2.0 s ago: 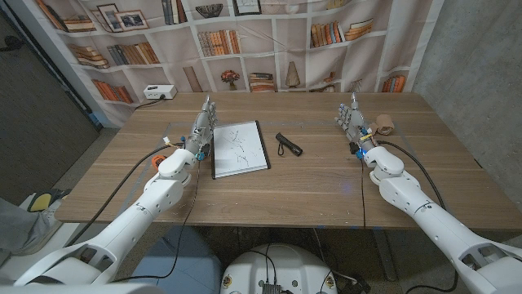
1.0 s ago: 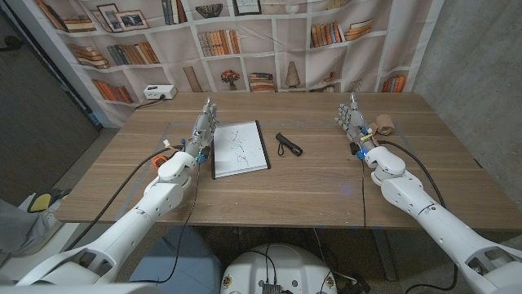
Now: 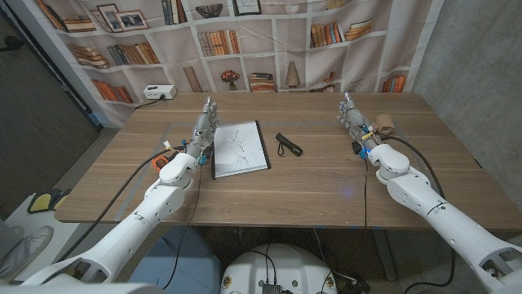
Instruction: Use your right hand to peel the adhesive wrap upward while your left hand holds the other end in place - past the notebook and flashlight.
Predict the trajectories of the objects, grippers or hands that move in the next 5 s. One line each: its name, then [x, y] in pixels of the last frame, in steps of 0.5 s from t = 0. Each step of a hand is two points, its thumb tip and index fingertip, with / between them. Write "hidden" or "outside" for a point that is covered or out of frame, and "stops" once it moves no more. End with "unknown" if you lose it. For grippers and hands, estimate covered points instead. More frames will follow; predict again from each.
left hand: [209, 96]/[214, 104] [212, 98]/[217, 104] [214, 98]/[220, 105] [217, 99]/[222, 106] stops
right hand: [346, 92]/[341, 102] [344, 93]/[343, 101] [340, 95]/[343, 102] [338, 95]/[345, 100] [335, 96]/[345, 96] [334, 99]/[345, 94] [334, 102]/[347, 94] [333, 104]/[347, 94] [334, 106]/[349, 93] [335, 107]/[352, 92] [337, 108]/[354, 91]

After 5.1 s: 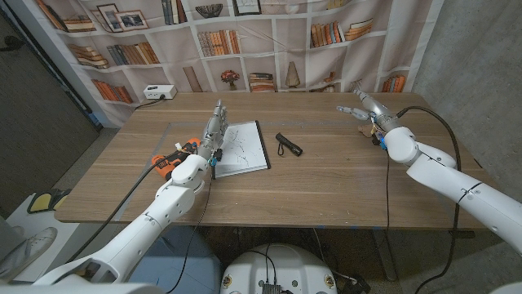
right hand: [337, 108]/[354, 91] [338, 109]/[355, 90] [339, 111]/[356, 89] [341, 112]/[357, 90] [344, 115]/[360, 94] [348, 117]/[362, 96] [352, 118]/[365, 98] [355, 120]/[365, 99] [357, 121]/[365, 100] [359, 122]/[367, 101] [360, 124]/[368, 103]

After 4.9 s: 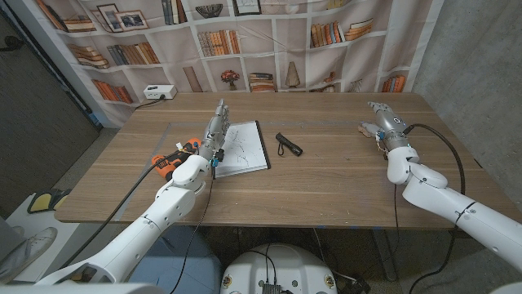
right hand: [360, 124]/[368, 103] [360, 124]/[369, 105] [362, 126]/[369, 107] [366, 128]/[371, 109] [369, 130]/[373, 111] [374, 130]/[377, 110] [376, 130]/[380, 110] stops

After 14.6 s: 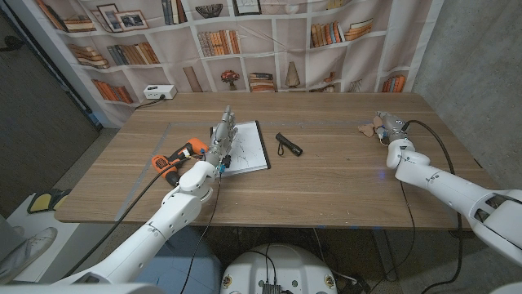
tan adhesive wrap roll: [375, 127] [374, 127] [373, 127] [374, 118] [374, 110] [373, 102] [371, 94] [369, 87] [368, 83] [363, 82] [355, 83]
right hand: [377, 128]/[377, 113] [376, 129]/[377, 113] [376, 128]/[378, 110] [377, 120]/[379, 100] [378, 111]/[381, 89] [378, 104]/[381, 80] [377, 97]/[381, 72] [376, 91]/[379, 66] [376, 89]/[376, 63] [372, 89]/[370, 64] [365, 91]/[362, 66]

